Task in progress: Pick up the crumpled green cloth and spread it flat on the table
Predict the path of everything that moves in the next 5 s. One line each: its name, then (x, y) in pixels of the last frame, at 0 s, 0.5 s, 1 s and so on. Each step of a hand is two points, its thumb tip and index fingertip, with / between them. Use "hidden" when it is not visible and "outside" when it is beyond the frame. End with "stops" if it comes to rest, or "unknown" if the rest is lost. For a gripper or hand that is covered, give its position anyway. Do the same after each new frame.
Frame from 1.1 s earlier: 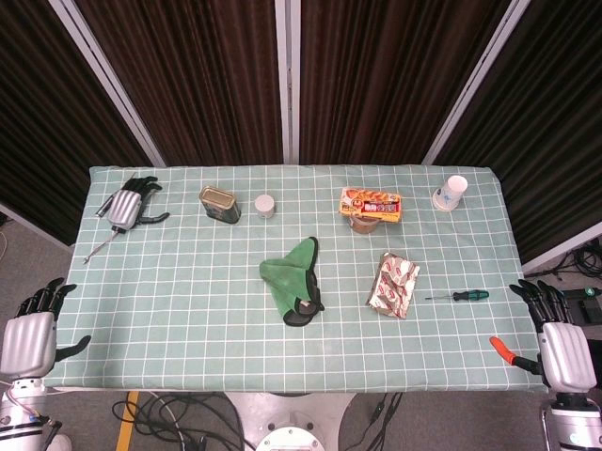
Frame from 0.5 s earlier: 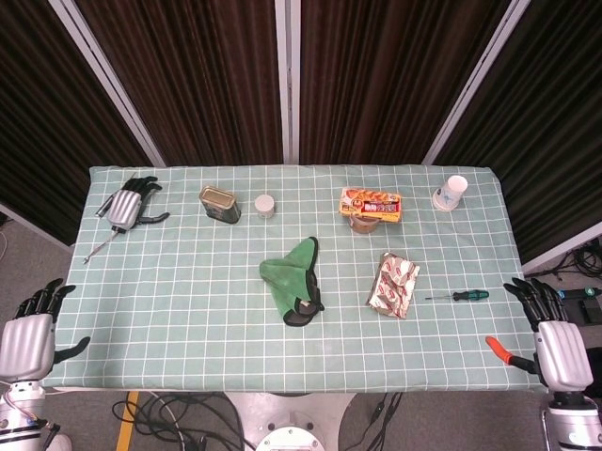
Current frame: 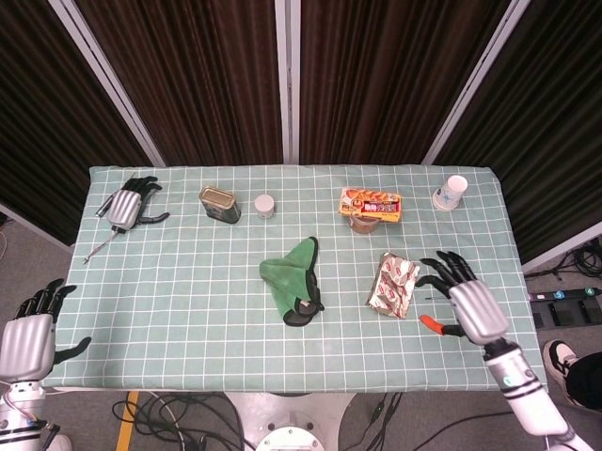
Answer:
green cloth: (293, 281) (293, 281) (293, 281) (293, 281) (293, 277) (271, 240) (254, 242) (242, 241) (222, 246) stops
left robot hand: (90, 338)/(75, 286) (87, 338)/(71, 287) (85, 340)/(69, 288) (92, 336)/(77, 285) (137, 295)/(131, 247) (182, 270)/(178, 226) (213, 275)/(209, 239) (227, 277)/(218, 244) (228, 279)/(218, 246) (226, 282)/(221, 252) (228, 283)/(222, 256)
right robot hand: (420, 318)/(416, 285) (336, 299)/(319, 273) (309, 292)/(291, 276) (298, 296)/(289, 290) (283, 251)/(276, 244) (277, 221)/(269, 211) (234, 220)/(226, 207) (204, 224)/(196, 210) (201, 219)/(193, 204) (207, 217)/(199, 205) (211, 217)/(203, 207)

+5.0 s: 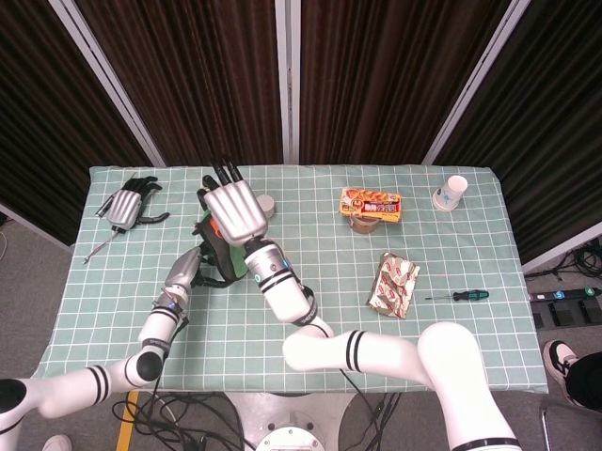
green cloth: (225, 246) (229, 244) (237, 243) (244, 243) (244, 236) (241, 232) (244, 262) (254, 283) (257, 293) stops
left robot hand: (228, 283)/(222, 256) (224, 276)/(217, 259) (209, 273)/(208, 260) (182, 266)/(181, 257) (162, 243)/(158, 237) (166, 246)/(162, 240) (180, 291)/(180, 283) (192, 325)/(196, 315) (205, 340)/(208, 305) (207, 329)/(204, 290) (199, 318)/(195, 279)
right robot hand: (211, 217)/(203, 207) (214, 217)/(207, 208) (240, 215)/(234, 206) (269, 225)/(262, 214) (281, 217)/(275, 207) (282, 227)/(276, 218) (288, 276)/(281, 269) (296, 317)/(287, 311) (304, 330)/(296, 325) (314, 342)/(301, 317) (322, 354)/(300, 300)

